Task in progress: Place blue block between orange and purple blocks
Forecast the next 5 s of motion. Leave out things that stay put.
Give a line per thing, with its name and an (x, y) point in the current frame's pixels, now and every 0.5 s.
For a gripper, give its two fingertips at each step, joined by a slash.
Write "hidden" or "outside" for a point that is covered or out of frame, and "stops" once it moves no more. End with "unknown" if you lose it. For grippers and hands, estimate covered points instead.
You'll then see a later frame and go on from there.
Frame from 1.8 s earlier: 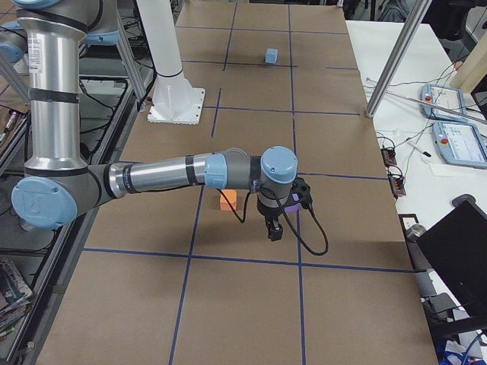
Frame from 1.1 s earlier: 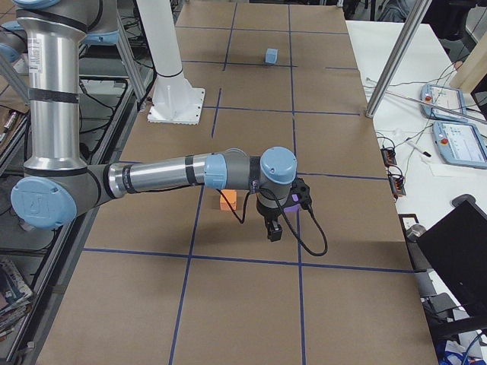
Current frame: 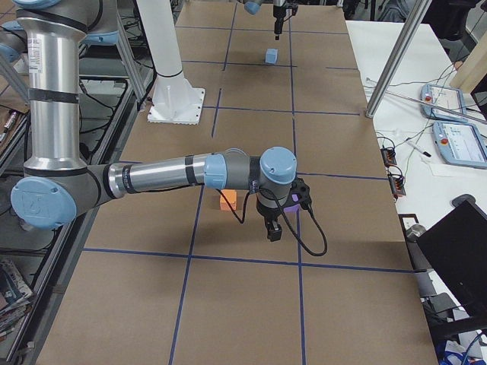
light blue block: (271, 56) (271, 56) (271, 56) (271, 56) (273, 57) (275, 58) (276, 63) (273, 75) (269, 88) (264, 102) (263, 105)
robot's left gripper: (276, 37)/(273, 43) (272, 52)/(270, 59) (271, 53)/(269, 60) (271, 52)/(268, 59) (267, 56)/(265, 64) (266, 60)/(264, 67) (272, 65)/(271, 69) (263, 88)/(263, 94) (258, 106)/(258, 112) (267, 90)/(268, 100) (281, 46)/(280, 54)
robot's right gripper: (263, 211)/(271, 237) (263, 211)/(271, 237) (263, 211)/(271, 237) (263, 211)/(271, 237) (262, 211)/(271, 237) (262, 212)/(271, 237) (262, 212)/(271, 237) (262, 212)/(270, 237) (262, 212)/(270, 238) (264, 208)/(271, 234) (271, 179)/(278, 202)

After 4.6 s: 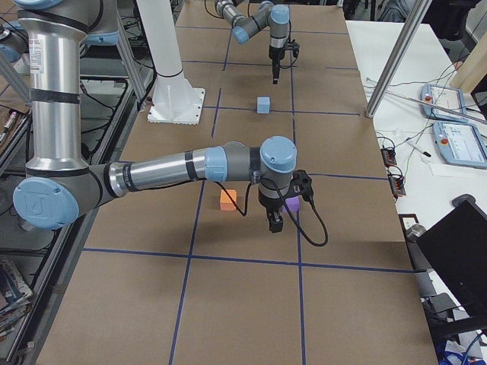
light blue block: (263, 105) (263, 105) (263, 105) (263, 105) (263, 105) (263, 105) (264, 110) (267, 123) (270, 135) (270, 150) (266, 169)
robot's left gripper: (271, 81)/(272, 91) (282, 36)/(282, 45) (280, 5)/(278, 13) outside stops
robot's right gripper: (265, 205)/(273, 230) (274, 168)/(280, 190) (277, 124)/(281, 142) (268, 97)/(269, 110) (269, 90)/(268, 102) (267, 93)/(267, 105) (263, 102)/(263, 112) (265, 104)/(264, 111) (271, 116)/(272, 124) (269, 152)/(271, 162) (261, 177)/(261, 187)

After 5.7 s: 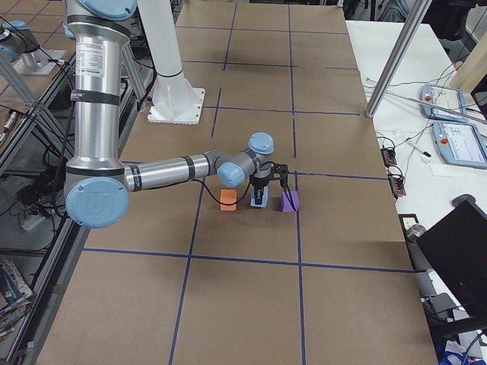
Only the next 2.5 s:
robot's right gripper: (259, 192)/(259, 204) (261, 188)/(261, 205) (268, 197)/(270, 219) (259, 218)/(264, 244) (254, 220)/(258, 246) (253, 220)/(257, 246)

